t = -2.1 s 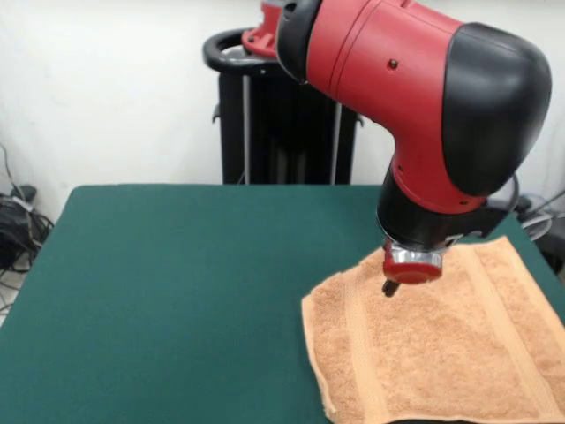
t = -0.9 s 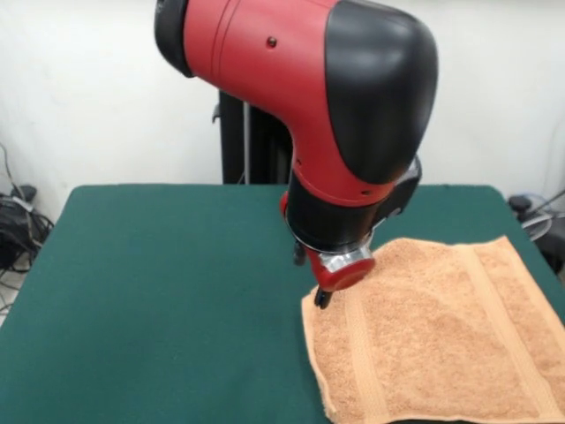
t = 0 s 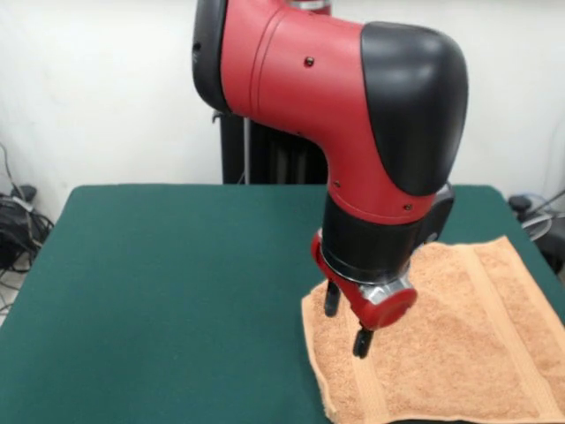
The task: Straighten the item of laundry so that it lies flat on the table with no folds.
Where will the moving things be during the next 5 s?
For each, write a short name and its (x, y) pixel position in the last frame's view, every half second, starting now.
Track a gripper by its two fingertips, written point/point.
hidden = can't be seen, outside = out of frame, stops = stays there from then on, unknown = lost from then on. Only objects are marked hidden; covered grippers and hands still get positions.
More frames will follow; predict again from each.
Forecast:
gripper: (356, 346)/(333, 317) (373, 357)/(349, 328) (384, 349)/(359, 321) (374, 322)/(350, 295) (368, 302)/(346, 276) (376, 301)/(356, 277) (364, 284)/(345, 262) (356, 271)/(338, 250) (365, 299)/(346, 279) (366, 302)/(347, 282) (368, 295)/(349, 275)

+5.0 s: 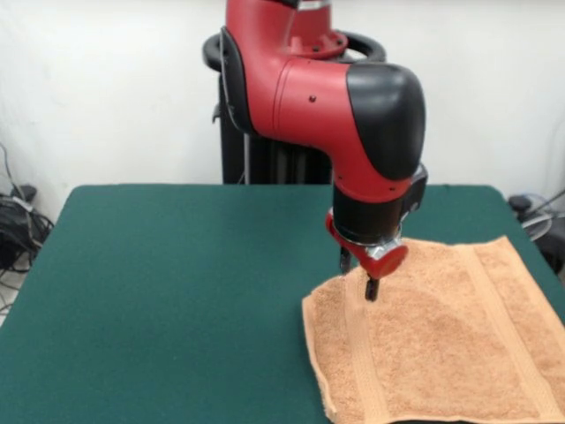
orange towel: (433, 337) (433, 337) (433, 337) (433, 337) (432, 335) (429, 333) (416, 329) (379, 322) (333, 316) stops
gripper: (369, 293)/(349, 273) (359, 296)/(340, 276) (351, 298)/(333, 279) (351, 300)/(332, 282) (347, 297)/(346, 297) (345, 297)/(345, 297) (332, 296)/(332, 295) (277, 291)/(276, 290) (243, 285)/(243, 284) (249, 289)/(231, 274) (252, 289)/(233, 274)

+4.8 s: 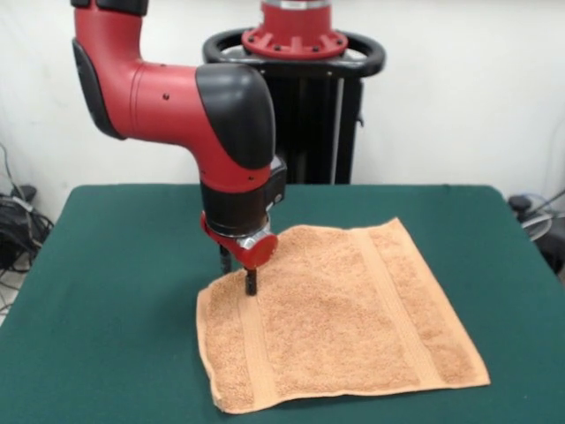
orange towel: (334, 317) (330, 314) (332, 314) (353, 312) (367, 306) (367, 304) (368, 303) (371, 300) (375, 296) (380, 295) (385, 298)
gripper: (251, 289)/(232, 274) (247, 283)/(244, 280) (248, 282)/(248, 282) (275, 270)/(275, 270) (309, 241)/(309, 240) (309, 239)/(309, 239) (310, 237)/(310, 237) (323, 227)/(323, 227) (336, 219)/(336, 219) (352, 216)/(352, 215) (366, 221)/(366, 221)

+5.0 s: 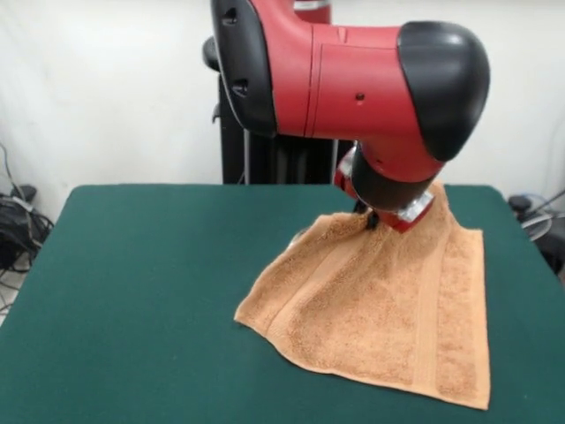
orange towel: (385, 298) (374, 308) (365, 307) (365, 307) (365, 307) (365, 307) (365, 309) (366, 312) (371, 324) (378, 340) (389, 360)
gripper: (367, 222)/(364, 220) (377, 234)/(350, 214) (382, 235)/(355, 215) (382, 271)/(355, 253) (383, 320)/(355, 300) (389, 362)/(361, 340) (385, 364)/(385, 364) (388, 368)/(388, 368) (396, 377)/(391, 373) (411, 403)/(406, 398) outside

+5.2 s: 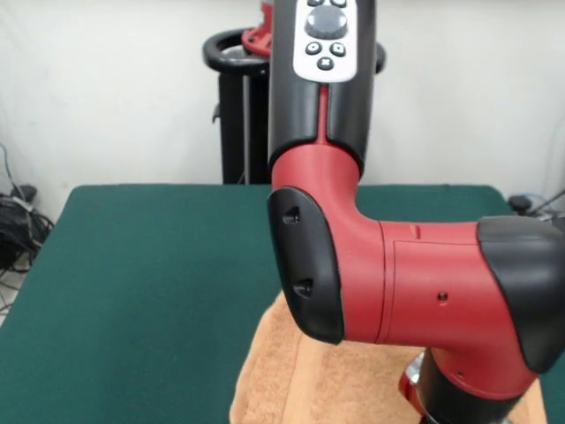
orange towel: (394, 367) (404, 384) (410, 393) stops
gripper: outside outside outside outside outside (541, 382)/(541, 382) outside (517, 348)/(517, 348) (395, 318)/(395, 318) (320, 285)/(320, 285) (292, 310)/(292, 310)

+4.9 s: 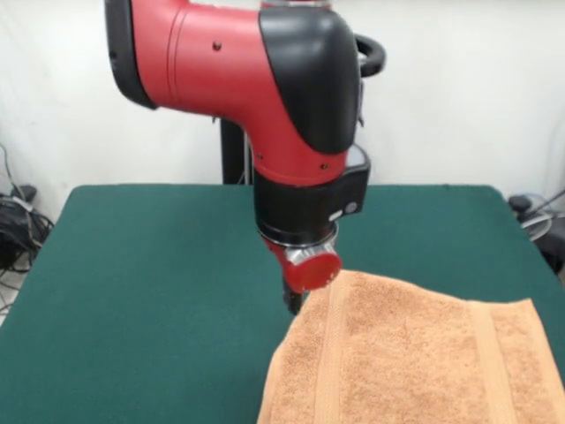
gripper: (292, 300)/(292, 300) (321, 339)/(304, 317) (338, 344)/(318, 319) (336, 339)/(318, 315) (352, 321)/(333, 299) (357, 332)/(338, 312) (347, 344)/(329, 325) (348, 344)/(329, 325) (346, 342)/(327, 325) stops

